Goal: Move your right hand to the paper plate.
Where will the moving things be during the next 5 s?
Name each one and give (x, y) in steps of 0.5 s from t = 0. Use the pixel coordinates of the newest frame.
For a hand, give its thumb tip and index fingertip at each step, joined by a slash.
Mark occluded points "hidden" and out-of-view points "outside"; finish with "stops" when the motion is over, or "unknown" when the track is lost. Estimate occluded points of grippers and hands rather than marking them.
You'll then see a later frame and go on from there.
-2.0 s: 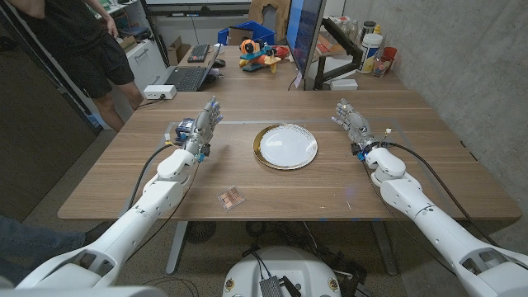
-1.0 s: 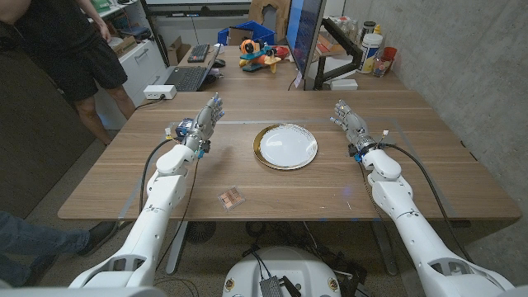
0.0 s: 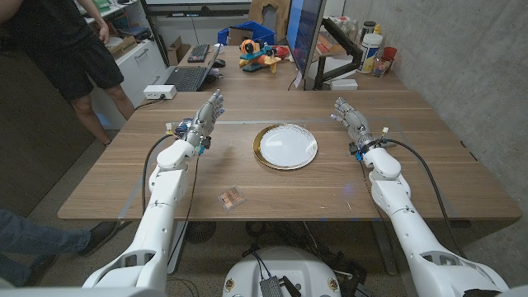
right robot hand: (340, 106)/(339, 98) (340, 105)/(339, 97) (337, 106)/(335, 98) (335, 105)/(333, 98) (334, 104)/(331, 97) (331, 103)/(329, 96) (328, 102)/(325, 95) (324, 99)/(321, 93) (320, 98)/(317, 93) (315, 98)/(313, 93) (310, 99)/(308, 94)
human hand on the left: outside outside (49, 0)/(55, 1) (54, 0)/(61, 3) (62, 64)/(64, 69) (61, 82)/(61, 87) stops

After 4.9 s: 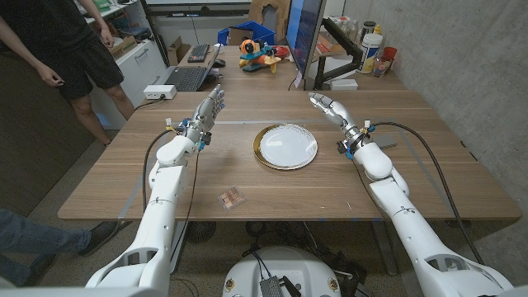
right robot hand: (311, 99)/(309, 94) (307, 100)/(305, 95) (302, 101)/(301, 96) (299, 103)/(298, 96) (295, 105)/(295, 97) (293, 106)/(293, 97) (290, 107)/(290, 98) (288, 109)/(288, 100) (285, 111)/(285, 101) (284, 113)/(284, 103) (282, 116)/(282, 105)

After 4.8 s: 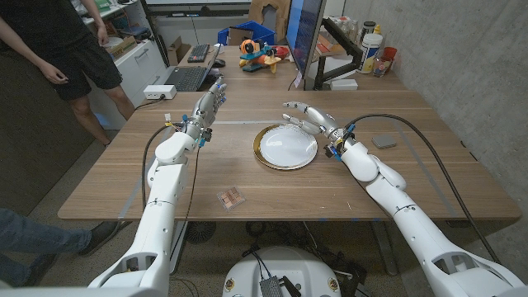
right robot hand: (283, 115)/(283, 104) (280, 117)/(281, 106) (278, 120)/(278, 108) (276, 122)/(278, 110) (274, 125)/(278, 111) (273, 127)/(277, 113) (272, 128)/(276, 114) (272, 131)/(275, 117) (271, 133)/(273, 118) (270, 135)/(272, 121) (269, 137)/(271, 123)
human hand on the left: (66, 77)/(67, 82) (66, 77)/(67, 82) (66, 78)/(68, 83) (66, 78)/(68, 83) (59, 46)/(68, 55) (53, 22)/(66, 32) (50, 20)/(61, 29) (48, 19)/(56, 27) (47, 19)/(53, 27) (49, 24)/(56, 33) (51, 30)/(60, 42)

